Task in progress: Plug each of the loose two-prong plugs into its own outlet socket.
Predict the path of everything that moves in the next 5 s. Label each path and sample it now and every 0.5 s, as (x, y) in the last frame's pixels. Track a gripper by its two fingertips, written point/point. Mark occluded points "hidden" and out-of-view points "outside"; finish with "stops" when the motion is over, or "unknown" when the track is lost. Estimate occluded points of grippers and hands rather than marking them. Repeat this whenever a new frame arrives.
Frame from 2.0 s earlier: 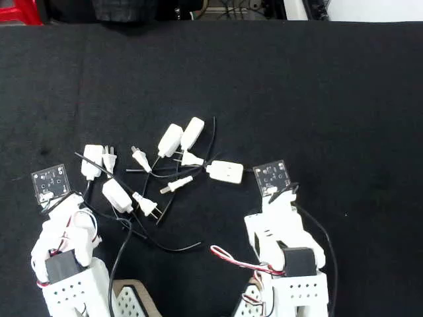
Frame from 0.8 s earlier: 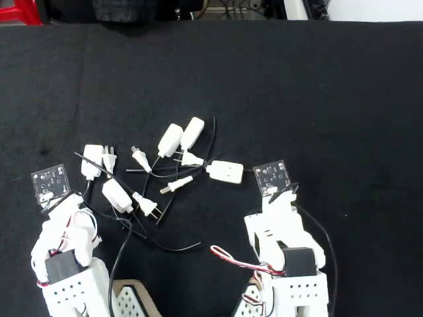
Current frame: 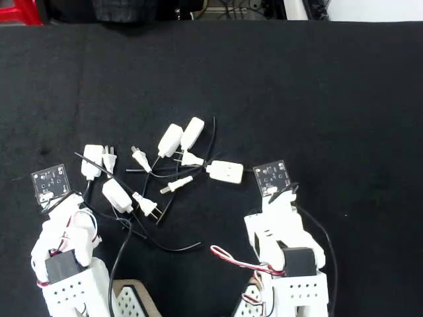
left gripper: (81, 218)/(73, 221) (81, 218)/(73, 221) (82, 221)/(74, 223) (82, 221)/(74, 223) (83, 217)/(75, 220) (88, 199)/(77, 201) (93, 180)/(80, 183) (97, 168)/(80, 170) (102, 159)/(78, 162) (106, 153)/(77, 156) (111, 156)/(82, 161)

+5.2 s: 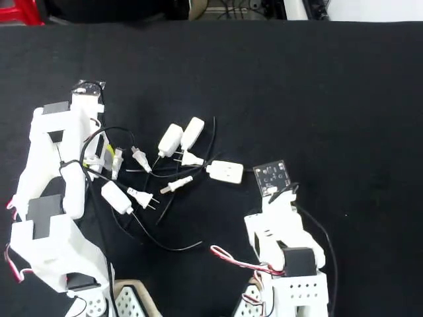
white outlet socket with black cord: (96, 162) (90, 161) (88, 159) (104, 151) hidden hidden (198, 220) (200, 223) stops
white two-prong plug with black cord: (143, 198) (143, 198) (144, 198) (146, 200) (145, 209) hidden hidden hidden hidden hidden (150, 212)
left gripper: (113, 157)/(83, 163) (104, 157)/(80, 160) (101, 155)/(81, 156) (113, 159)/(96, 153) (114, 191)/(101, 180) (153, 210)/(144, 198) (192, 229)/(187, 215) (199, 236)/(192, 215) (192, 238)/(178, 210) (149, 206)/(127, 191) (120, 189)/(93, 184)
right gripper: (264, 215)/(272, 213) (264, 215)/(272, 213) (264, 215)/(272, 213) (264, 215)/(272, 213) (267, 215)/(275, 213) (282, 214)/(290, 213) (297, 213)/(305, 212) (297, 213)/(305, 212) (297, 213)/(305, 212) (268, 220)/(275, 216) (224, 230)/(228, 218)

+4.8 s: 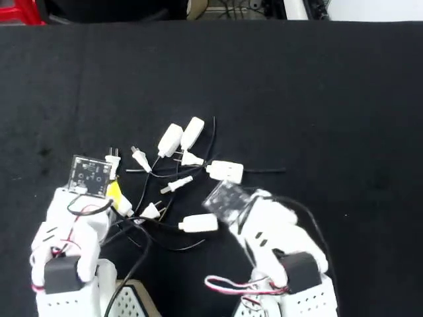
white outlet socket with black cord: (199, 223) hidden hidden hidden (200, 232) hidden (200, 232) (200, 232) (198, 225) (191, 205) (193, 207)
white outlet socket with black cord: (116, 201) (115, 201) (115, 201) (115, 201) (115, 201) (115, 201) (115, 201) (115, 201) (110, 195) (105, 193) (105, 193)
left gripper: (117, 181)/(89, 180) (124, 201)/(99, 192) (122, 202)/(99, 192) (122, 202)/(99, 192) (131, 219)/(114, 202) (165, 246)/(165, 212) (185, 253)/(187, 218) (205, 244)/(200, 217) (202, 235)/(198, 217) (200, 213)/(190, 199) (176, 200)/(155, 188)
right gripper: (238, 227)/(245, 220) (202, 235)/(204, 214) (200, 232)/(200, 213) (200, 242)/(198, 226) (249, 210)/(258, 196) (309, 182)/(325, 178) (317, 181)/(333, 179) (320, 180)/(336, 178) (320, 180)/(336, 178) (320, 180)/(336, 178) (297, 179)/(313, 174)

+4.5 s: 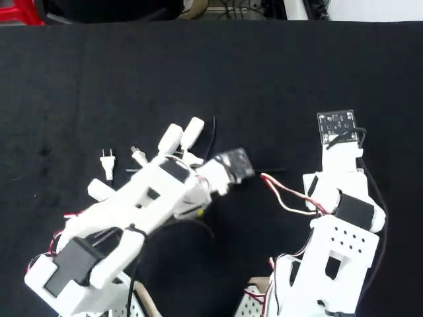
white two-prong plug with black cord: hidden hidden hidden (177, 184) (176, 184) (174, 184) (175, 180) (187, 160) (198, 139) (210, 118) (200, 142)
white two-prong plug with black cord: (141, 159) (141, 159) (141, 159) (141, 159) (139, 160) (138, 160) (136, 161) (134, 161) (131, 161) stops
left gripper: (200, 213)/(190, 199) (176, 200)/(155, 188) (153, 187)/(120, 177) (132, 179)/(91, 171) (123, 192)/(83, 185) (113, 204)/(75, 200) (106, 214)/(69, 211) (110, 214)/(73, 208) (114, 214)/(77, 206) (121, 213)/(82, 201) (160, 178)/(118, 167)
right gripper: (320, 180)/(336, 178) (297, 179)/(313, 174) (275, 178)/(290, 170) (251, 177)/(266, 168) (222, 179)/(237, 174) (192, 180)/(208, 180) (171, 178)/(186, 181) (182, 159)/(196, 159) (193, 140)/(205, 136) (204, 122)/(215, 111) (192, 135)/(207, 134)

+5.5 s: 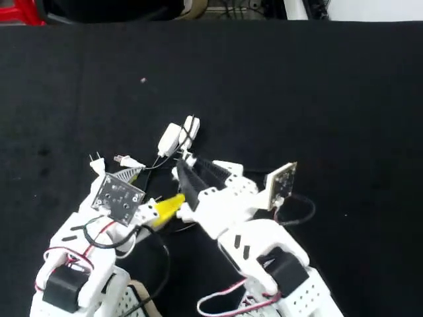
white two-prong plug with black cord: (185, 165) (181, 174) (177, 196) (176, 200) (176, 201) hidden hidden (178, 199) (177, 200) (175, 201) (168, 203)
left gripper: (184, 196)/(142, 168) (178, 189)/(135, 164) (170, 208)/(129, 180) (145, 215)/(103, 194) (122, 209)/(89, 201) (121, 213)/(91, 205) stops
right gripper: (180, 160)/(194, 158) (178, 164)/(188, 162) (195, 163)/(202, 157) (196, 169)/(205, 165) (179, 190)/(191, 186) (175, 192)/(189, 189) (184, 178)/(199, 177) (187, 172)/(203, 173) (168, 193)/(185, 196) (166, 197)/(182, 200) (161, 199)/(176, 202)

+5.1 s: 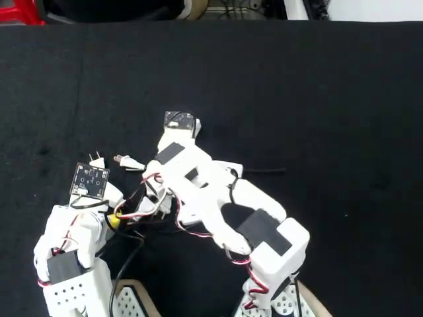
white outlet socket with black cord: (196, 211) (196, 211) (196, 211) (196, 212) (196, 213) (199, 212) (204, 212) hidden hidden (202, 214) (202, 214)
white two-prong plug with black cord: (167, 203) (168, 204) (169, 204) (169, 206) (167, 205) (164, 201) (162, 195) (157, 173) (154, 160) (169, 155) (172, 153)
left gripper: (121, 213)/(91, 205) (121, 213)/(91, 205) (121, 213)/(91, 205) (121, 213)/(91, 205) (121, 213)/(91, 205) (121, 213)/(91, 205) (121, 213)/(91, 205) (124, 215)/(94, 206) (128, 201)/(97, 193) (87, 195)/(53, 194) (141, 190)/(102, 180)
right gripper: (161, 199)/(175, 203) (162, 198)/(176, 201) (163, 197)/(177, 200) (162, 199)/(176, 202) (160, 203)/(173, 203) (158, 200)/(170, 199) (156, 195)/(169, 192) (151, 174)/(163, 170) (146, 162)/(160, 155) (163, 153)/(178, 149) (168, 150)/(182, 146)

